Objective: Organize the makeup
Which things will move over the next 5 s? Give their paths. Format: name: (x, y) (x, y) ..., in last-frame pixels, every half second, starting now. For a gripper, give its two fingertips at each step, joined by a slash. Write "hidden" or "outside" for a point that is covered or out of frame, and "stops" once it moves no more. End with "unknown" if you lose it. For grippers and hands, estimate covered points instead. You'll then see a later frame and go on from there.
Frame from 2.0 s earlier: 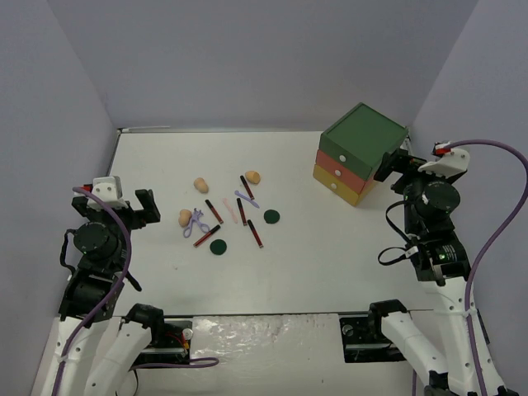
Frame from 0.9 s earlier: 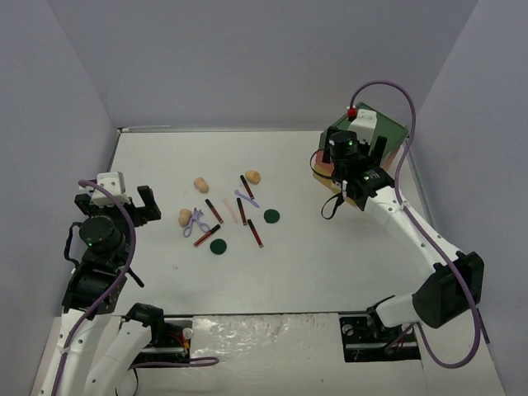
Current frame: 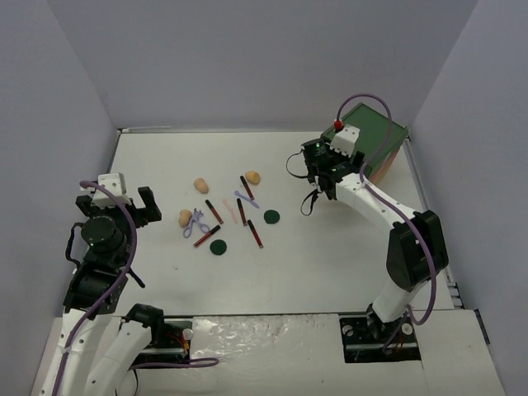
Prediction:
green drawer with white knob: (343, 157) (343, 157) (343, 157) (343, 157) (343, 157) (343, 157) (341, 159) (336, 163) (333, 166) stops
robot's right gripper: (331, 160)/(353, 170) (333, 155)/(351, 165) (335, 155)/(347, 162) (337, 154)/(347, 161) (341, 155)/(346, 159) (340, 156)/(345, 159) (331, 163)/(336, 167) (320, 171)/(326, 175) (305, 169)/(323, 178) (265, 196)/(287, 190) (254, 232)/(266, 225)

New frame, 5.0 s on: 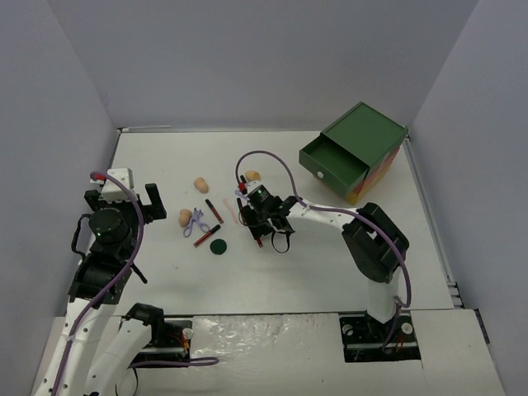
red lip gloss with black cap: (255, 233) (256, 233) hidden (329, 158) hidden (323, 165) (323, 165) (323, 165) (323, 165) (323, 165) hidden
red lip gloss with black cap: (242, 212) (240, 212) (237, 212) (237, 212) (237, 212) (237, 212) (237, 212) (239, 211) (255, 190) hidden hidden
robot's right gripper: (254, 233)/(265, 226) (253, 233)/(256, 231) (289, 158)/(293, 157) (324, 148)/(333, 145) (279, 161)/(305, 150) (243, 205)/(259, 200) (237, 207)/(247, 204) (238, 209)/(244, 207) (246, 197)/(250, 196) (327, 136)/(331, 135) (307, 148)/(332, 138)

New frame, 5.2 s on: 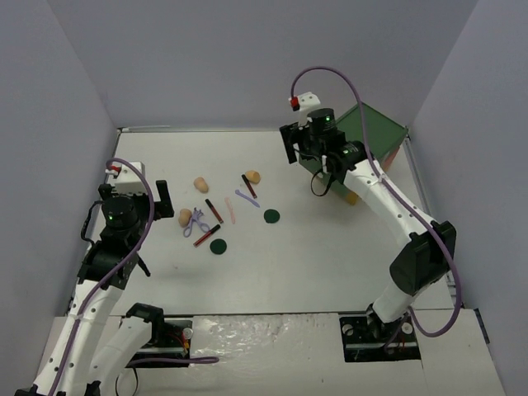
red lip gloss with black cap: (249, 186) hidden hidden hidden hidden (308, 136) hidden hidden (332, 162) hidden hidden
robot's left gripper: (130, 195)/(166, 192) (130, 195)/(166, 193) (131, 195)/(167, 193) (132, 195)/(168, 193) (132, 195)/(168, 193) (132, 195)/(168, 193) (133, 195)/(169, 194) (172, 198)/(200, 207) (195, 225)/(214, 233) (201, 239)/(208, 242) (206, 236)/(209, 238)
robot's right gripper: (289, 150)/(314, 139) (259, 174)/(272, 169) (249, 193)/(259, 188) (249, 191)/(253, 188) (244, 187)/(247, 185) (321, 138)/(325, 137) (319, 158)/(337, 151) (313, 160)/(343, 151) (318, 178)/(348, 171) stops

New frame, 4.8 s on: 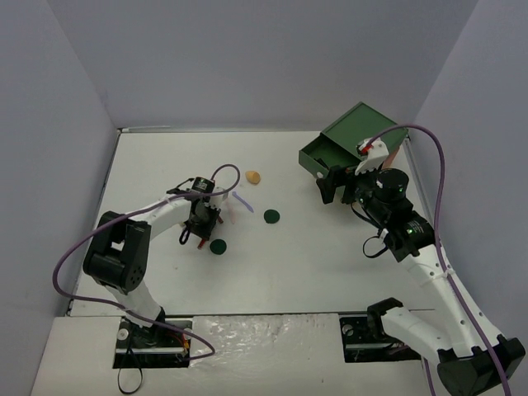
red lip gloss with black cap: (206, 235) (211, 216) (236, 181) (246, 166) (249, 166) (251, 166) (314, 143) (327, 154) hidden (327, 166) (329, 165)
robot's left gripper: (205, 237)/(209, 239) (209, 224)/(212, 226) (236, 184)/(239, 183) (248, 168)/(251, 167) (253, 171)/(255, 170) (251, 173)/(257, 170) (181, 170)/(212, 164) (145, 191)/(180, 189) (139, 193)/(174, 191) (131, 198)/(166, 193) (124, 197)/(159, 189)
robot's right gripper: (318, 180)/(348, 172) (315, 182)/(344, 172) (273, 192)/(295, 178) (247, 191)/(267, 176) (249, 183)/(259, 176) (254, 181)/(258, 179) (315, 158)/(319, 156) (335, 158)/(342, 156) (308, 153)/(334, 140) (223, 206)/(240, 190) (213, 220)/(225, 208)

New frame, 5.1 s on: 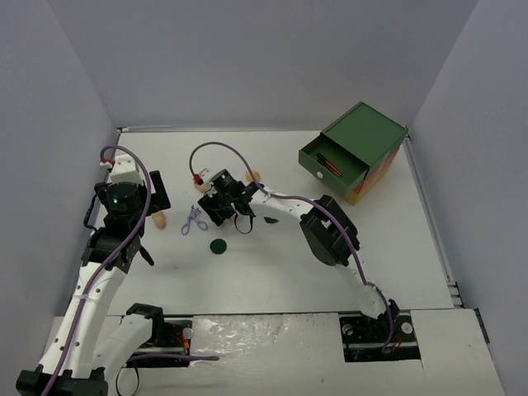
green drawer with white knob: (333, 166) (333, 166) (333, 166) (333, 166) (333, 166) (333, 166) (335, 165) (340, 160) (343, 157) stops
robot's right gripper: (213, 220)/(224, 209) (216, 214)/(218, 212) (226, 194)/(228, 191) (328, 151)/(331, 149) (326, 165)/(345, 156) (283, 177)/(306, 161) (287, 188)/(309, 174) (300, 178)/(324, 165) (309, 173)/(334, 162) (313, 170)/(339, 159) (305, 177)/(330, 164)

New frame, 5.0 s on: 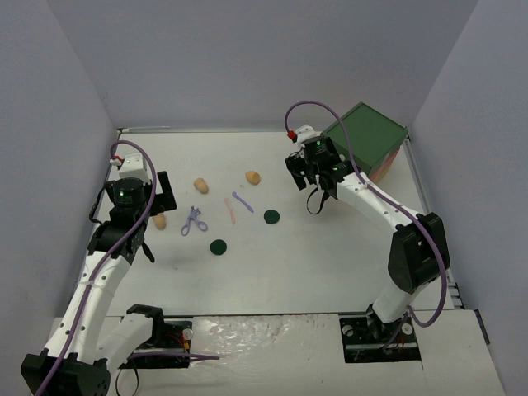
robot's right gripper: (304, 177)/(329, 164) (310, 184)/(334, 169) (315, 185)/(337, 170) (315, 187)/(337, 171) (318, 184)/(339, 169) (316, 185)/(338, 169) (311, 190)/(332, 174) (322, 178)/(337, 168) (330, 175)/(338, 169) (330, 174)/(335, 169) (335, 173)/(340, 168)

